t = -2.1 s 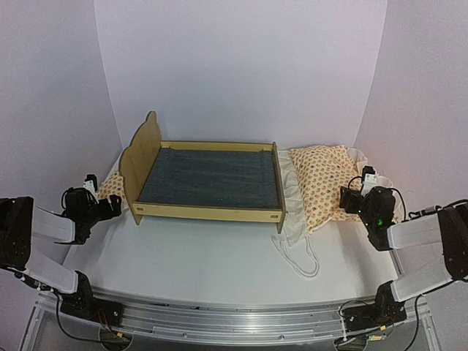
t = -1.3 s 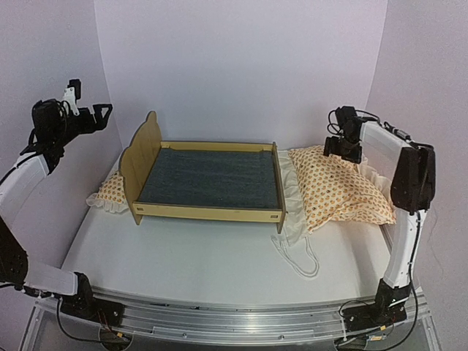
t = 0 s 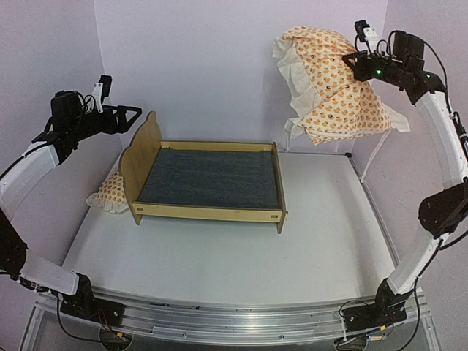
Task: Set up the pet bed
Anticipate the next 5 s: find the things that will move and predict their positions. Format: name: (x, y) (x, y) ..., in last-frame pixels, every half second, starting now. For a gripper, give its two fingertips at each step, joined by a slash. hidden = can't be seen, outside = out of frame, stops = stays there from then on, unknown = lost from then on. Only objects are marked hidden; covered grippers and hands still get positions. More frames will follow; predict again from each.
large orange-patterned cushion with white ruffles and ties: (333, 89) (231, 149) (228, 165) (224, 183) (221, 195) (221, 189) (218, 156) (212, 119) (204, 91) (205, 124) (206, 160)
robot's left gripper: (122, 110)/(141, 111) (126, 114)/(140, 114) (151, 154)/(167, 153) (159, 183)/(177, 193) (159, 195)/(170, 201) (165, 186)/(165, 186) (162, 129)/(162, 129) (158, 78)/(158, 78) (147, 72)/(147, 72) (150, 159)/(150, 159) (154, 156)/(154, 157)
robot's right gripper: (341, 58)/(342, 58) (252, 119)/(252, 119) (238, 153)/(257, 144) (281, 205)/(299, 209) (281, 211)/(282, 212) (283, 206)/(284, 206) (278, 140)/(279, 140) (266, 87)/(266, 87) (270, 81)/(270, 81) (274, 156)/(274, 157) (275, 145)/(279, 147)

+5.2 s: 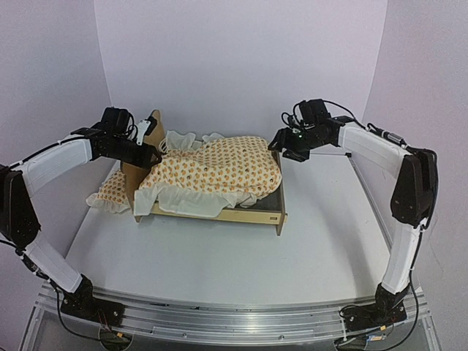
large orange-patterned cushion with white ruffles and ties: (207, 174) (207, 175) (207, 175) (207, 174) (210, 172) (214, 166) (217, 162) (218, 161) (215, 166) (209, 174) (208, 175)
robot's left gripper: (151, 158)/(161, 161) (148, 151)/(157, 159) (128, 198)/(142, 216) (140, 210)/(141, 212) (153, 161)/(153, 161) (157, 150)/(157, 150) (158, 145)/(158, 145) (158, 146)/(158, 146) (153, 147)/(160, 148) (137, 158)/(149, 170) (133, 192)/(144, 202)
robot's right gripper: (268, 149)/(283, 155) (236, 170)/(252, 166) (198, 201)/(213, 189) (202, 195)/(218, 184) (174, 169)/(187, 162) (142, 183)/(150, 180) (160, 190)/(168, 188) (166, 177)/(171, 175) (164, 186)/(164, 186) (162, 174)/(162, 174) (169, 187)/(169, 187)

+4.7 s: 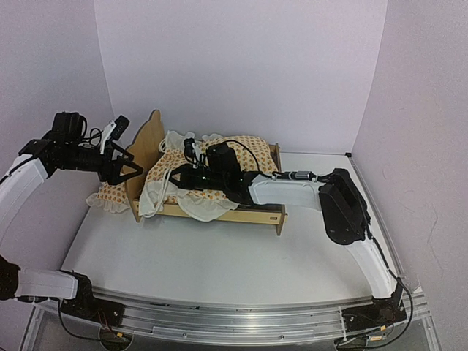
robot's left gripper: (134, 158)/(142, 170) (138, 200)/(151, 214) (151, 211)/(151, 212) (151, 193)/(152, 194) (154, 191)/(154, 191) (156, 187)/(156, 188) (158, 185)/(159, 186) (159, 185)/(160, 185) (160, 185)/(160, 185) (160, 185)/(160, 185) (159, 172)/(171, 179)
robot's right gripper: (168, 177)/(168, 177) (164, 191)/(164, 191) (169, 220)/(169, 220) (185, 247)/(186, 247) (171, 232)/(180, 228) (160, 237)/(173, 230) (167, 238)/(174, 235) (161, 239)/(169, 234) (166, 245)/(173, 240) (161, 242)/(161, 242) (151, 221)/(151, 221)

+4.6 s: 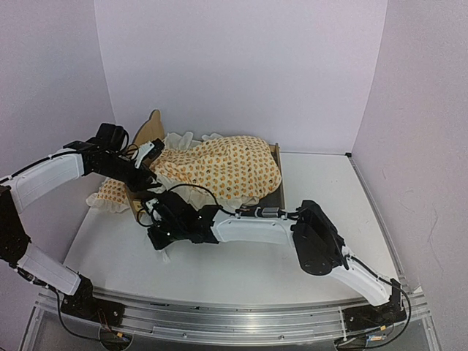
robot's left gripper: (161, 183)/(161, 184) (155, 171)/(171, 180) (132, 152)/(151, 156) (140, 194)/(146, 204) (153, 178)/(159, 188) (155, 177)/(161, 186) (146, 182)/(152, 193) (150, 188)/(156, 199) (153, 183)/(159, 193) (153, 182)/(160, 191) (149, 171)/(160, 186)
robot's right gripper: (152, 236)/(152, 236) (153, 219)/(153, 218) (157, 193)/(157, 193) (163, 167)/(163, 167) (161, 180)/(162, 180) (162, 193)/(162, 193) (155, 197)/(162, 197) (157, 181)/(165, 181) (162, 184)/(180, 178) (167, 183)/(184, 175) (182, 174)/(183, 174)

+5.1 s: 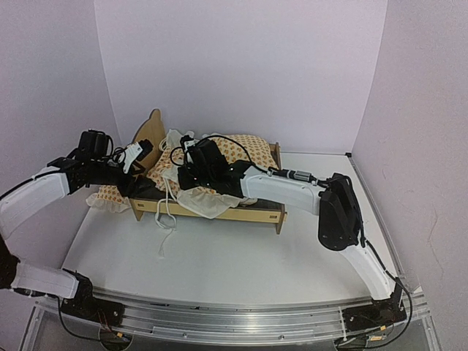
robot's left gripper: (145, 172)/(155, 185) (143, 214)/(149, 227) (156, 212)/(160, 219) (158, 211)/(158, 211) (158, 174)/(158, 174) (161, 178)/(161, 178) (160, 196)/(160, 196) (154, 181)/(163, 199) (149, 185)/(154, 197) (151, 180)/(160, 198) (178, 167)/(184, 191)
robot's right gripper: (183, 173)/(183, 173) (182, 173)/(182, 173) (182, 175)/(182, 175) (181, 175)/(181, 175) (182, 178)/(182, 178) (183, 180)/(183, 180) (183, 181)/(183, 180) (183, 180)/(183, 180) (181, 182)/(181, 182) (164, 188)/(178, 183) (217, 142)/(242, 143)

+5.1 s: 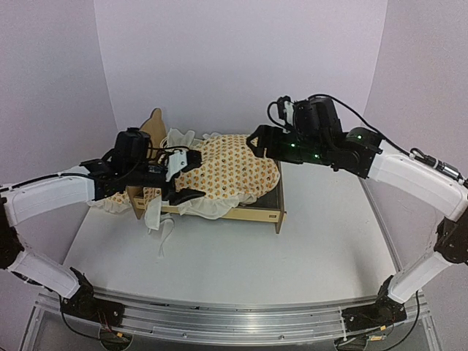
large orange-patterned cushion with white ruffles and ties: (208, 175) (208, 175) (206, 173) (197, 162) (197, 160) (196, 157) (195, 156) (202, 157) (213, 163) stops
robot's left gripper: (200, 167)/(204, 194) (252, 181)/(254, 205) (248, 181)/(250, 194) (234, 144)/(234, 144) (227, 133)/(227, 134) (223, 131)/(223, 131) (220, 130)/(220, 130) (217, 127)/(217, 127) stops
robot's right gripper: (246, 143)/(271, 148) (272, 181)/(294, 186) (278, 179)/(298, 184) (275, 184)/(288, 185) (253, 182)/(261, 182) (246, 155)/(252, 155) (244, 150)/(246, 149) (256, 152)/(256, 152) (251, 162)/(258, 162) (256, 198)/(267, 195) (240, 197)/(249, 193)

